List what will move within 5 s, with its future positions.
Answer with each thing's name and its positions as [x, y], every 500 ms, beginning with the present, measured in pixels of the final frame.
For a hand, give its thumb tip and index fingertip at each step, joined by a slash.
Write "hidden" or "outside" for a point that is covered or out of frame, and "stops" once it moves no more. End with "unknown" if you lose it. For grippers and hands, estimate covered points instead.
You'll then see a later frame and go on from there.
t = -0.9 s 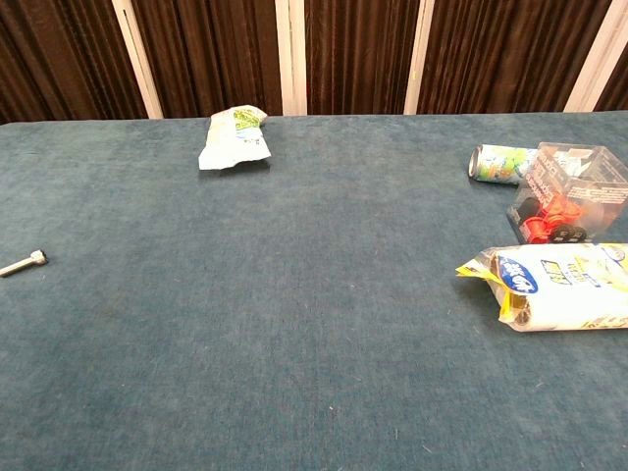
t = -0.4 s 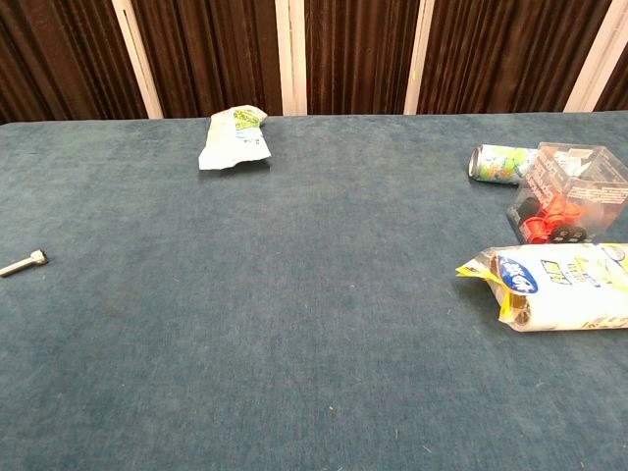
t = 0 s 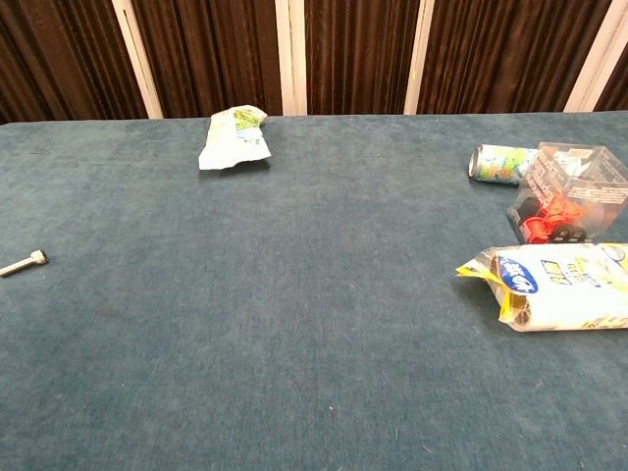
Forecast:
left hand: outside outside outside [0, 273]/[5, 246] [0, 276]/[4, 251] [2, 278]/[9, 256] [6, 279]/[13, 261] [5, 281]/[11, 264] [6, 279]/[10, 264] [10, 277]/[15, 263] [4, 267]/[9, 255]

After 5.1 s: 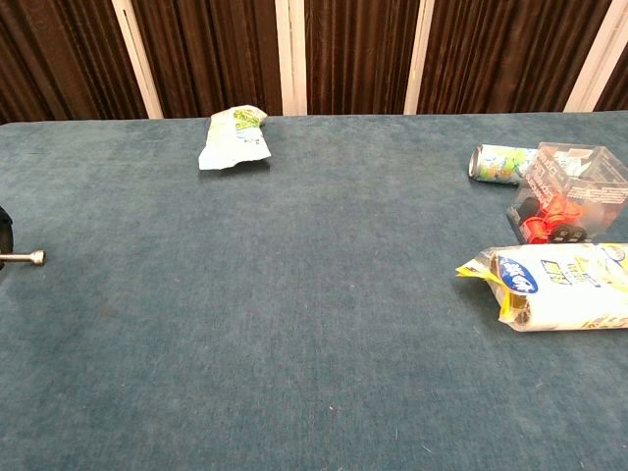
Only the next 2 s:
left hand: [2, 264]/[7, 253] [5, 246]/[10, 236] [11, 238]/[16, 229] [9, 237]/[21, 223] outside

